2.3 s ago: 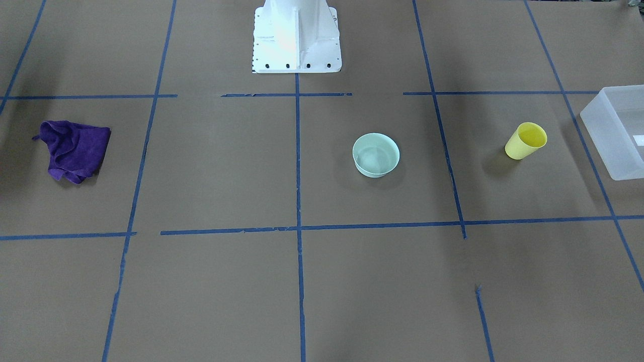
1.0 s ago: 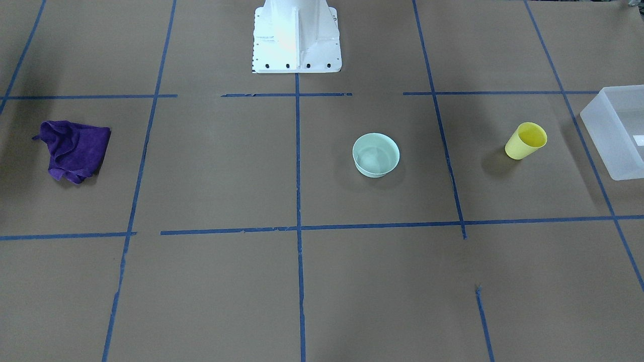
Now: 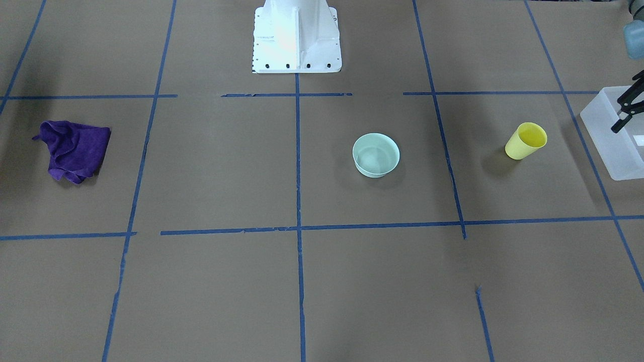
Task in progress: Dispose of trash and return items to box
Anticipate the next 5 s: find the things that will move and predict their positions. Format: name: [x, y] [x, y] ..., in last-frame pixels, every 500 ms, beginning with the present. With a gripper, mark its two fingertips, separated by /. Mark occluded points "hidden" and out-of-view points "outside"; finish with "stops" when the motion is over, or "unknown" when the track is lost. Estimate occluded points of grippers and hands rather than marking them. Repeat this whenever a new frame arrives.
yellow cup: [525, 141] [525, 141] [526, 140] [534, 127] [542, 115] [563, 107] [607, 108] [639, 112] [630, 110] [621, 109] [616, 108]
robot's left gripper: [610, 155]/[572, 140] [572, 148]/[543, 141] [559, 146]/[536, 140] [543, 143]/[541, 143] [544, 123]/[544, 122] [611, 109]/[610, 108] outside outside outside [637, 107]/[637, 106] outside/[628, 101]

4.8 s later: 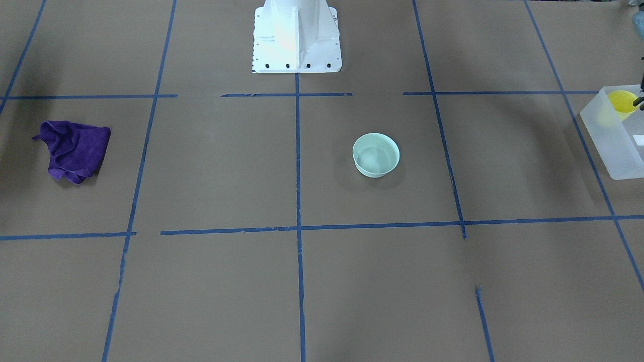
robot's left gripper: [641, 110]/[631, 104] outside/[631, 102] outside/[643, 113] outside outside stops
robot's right gripper: outside outside outside [39, 124]/outside [72, 137]/[40, 141] [62, 139]/[55, 140] [52, 135]/[50, 135] outside outside outside outside

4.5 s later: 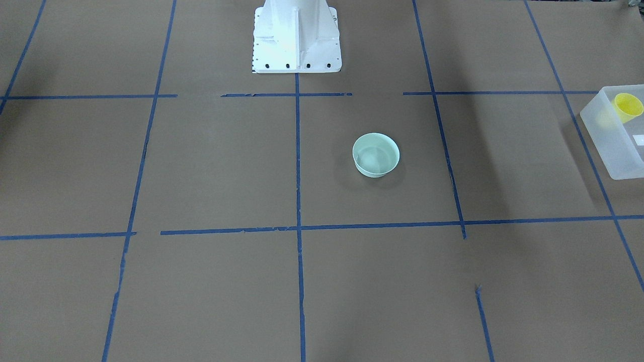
pale green bowl: [375, 155] [375, 155] [375, 155] [375, 155] [375, 155] [375, 155] [373, 153] [371, 152] [406, 145] [515, 138] [624, 131]
robot's left gripper: outside outside outside/[631, 110] [605, 128]/[562, 113] [490, 127]/[454, 120] [425, 137]/[401, 139] [408, 141]/[390, 144] [391, 148]/[389, 148] [406, 140]/[405, 140] [533, 137]/[532, 137] outside

